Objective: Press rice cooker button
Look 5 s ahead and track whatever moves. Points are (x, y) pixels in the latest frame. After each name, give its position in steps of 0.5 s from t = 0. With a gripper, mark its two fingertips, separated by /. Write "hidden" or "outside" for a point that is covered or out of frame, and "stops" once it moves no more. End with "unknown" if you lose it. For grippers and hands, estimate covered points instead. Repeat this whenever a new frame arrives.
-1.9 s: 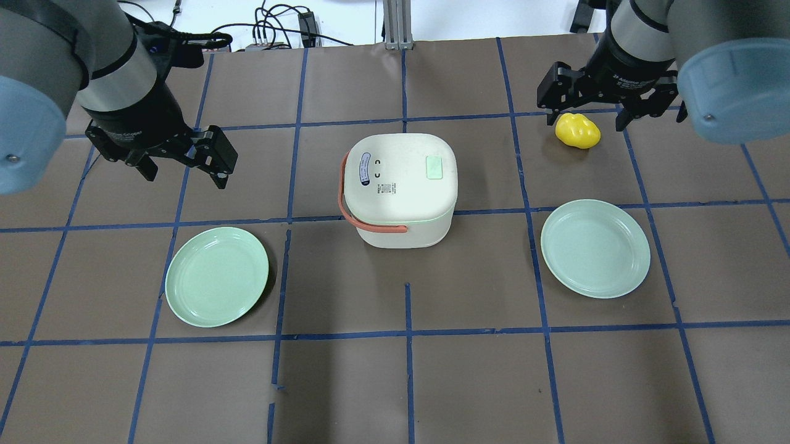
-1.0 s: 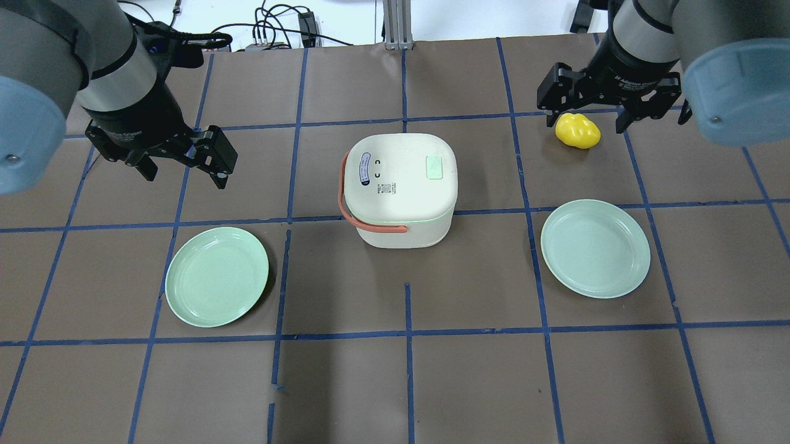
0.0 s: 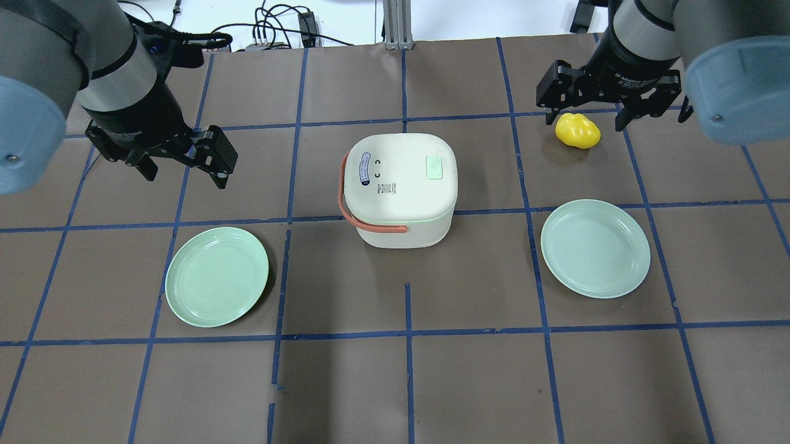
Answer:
robot's right gripper: (552, 118)/(616, 124) (552, 115)/(615, 121) (555, 117)/(616, 119) (560, 118)/(606, 120) (546, 128)/(547, 128) (490, 133)/(490, 133) (467, 136)/(468, 136) (444, 134)/(444, 134) (442, 143)/(442, 143) (435, 157)/(435, 157) (434, 165)/(435, 165)

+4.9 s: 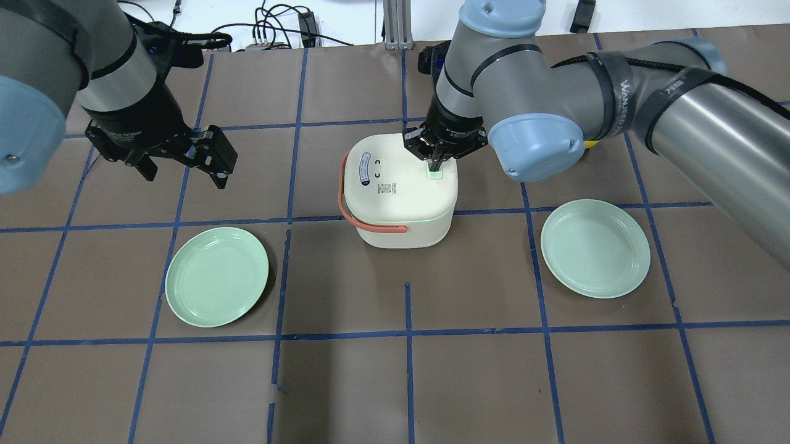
white rice cooker lid: (400, 176) (400, 176) (400, 176) (400, 174) (398, 169) (369, 155) (342, 144) stops
robot's right gripper: (434, 164)/(434, 164) (434, 165)/(434, 165) (434, 165)/(434, 165) (433, 160)/(433, 160) (440, 152)/(440, 152) (464, 131)/(470, 131) (494, 100)/(537, 98) (510, 89)/(572, 88) (520, 86)/(582, 85) (543, 89)/(607, 90) (547, 102)/(610, 104)

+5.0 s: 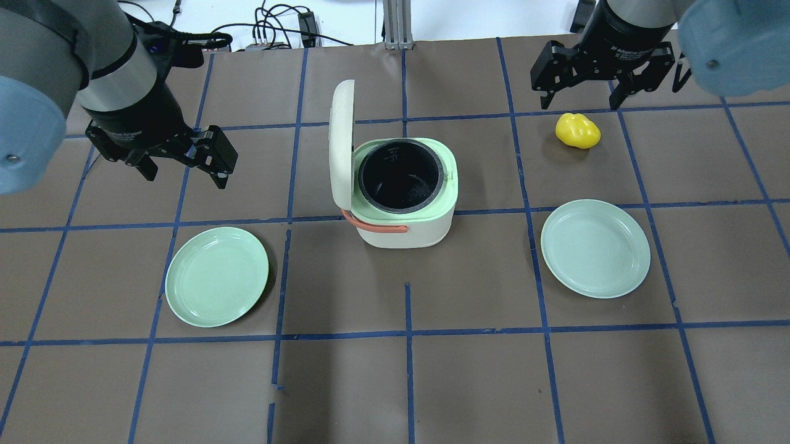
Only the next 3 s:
robot's right gripper: (547, 102)/(610, 104) (545, 104)/(608, 106) (534, 114)/(595, 118) (538, 128)/(600, 129) (543, 121)/(606, 122) stops

